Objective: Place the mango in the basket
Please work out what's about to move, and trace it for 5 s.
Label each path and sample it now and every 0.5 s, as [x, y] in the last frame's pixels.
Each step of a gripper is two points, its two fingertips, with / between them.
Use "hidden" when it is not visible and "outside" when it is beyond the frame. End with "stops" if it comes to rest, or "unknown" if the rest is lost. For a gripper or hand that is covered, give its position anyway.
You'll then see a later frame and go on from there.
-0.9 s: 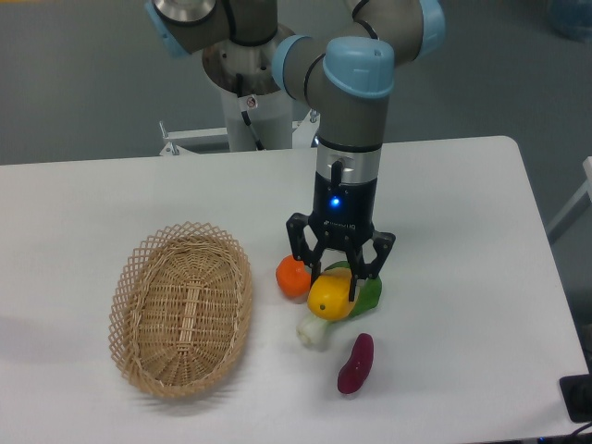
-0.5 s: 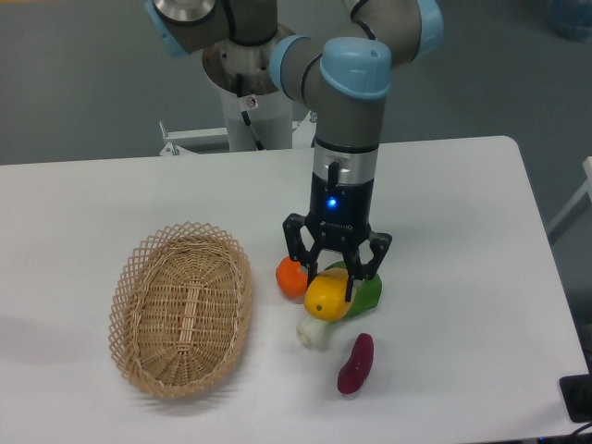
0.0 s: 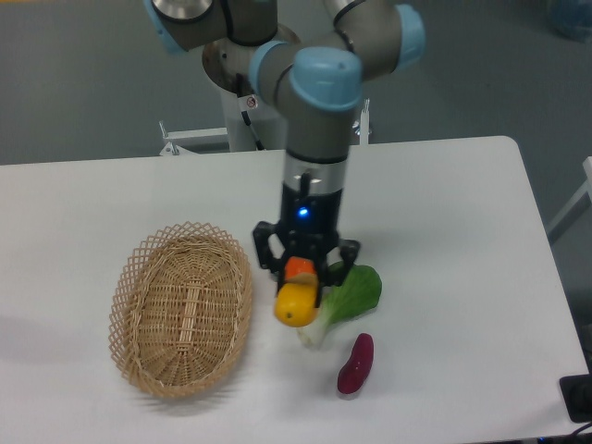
yellow mango: [297, 301] [214, 311] [196, 302] [178, 294] [171, 297] [175, 307] stops
gripper: [316, 303]/[286, 296] [232, 310]/[204, 306] [187, 297]/[163, 291] [183, 291]/[159, 284] [194, 291]/[156, 280] [201, 294]/[155, 282] [249, 296]/[197, 289] [311, 260]/[262, 244] [361, 226]/[312, 203] [365, 224]/[316, 202] [366, 225]/[316, 204]

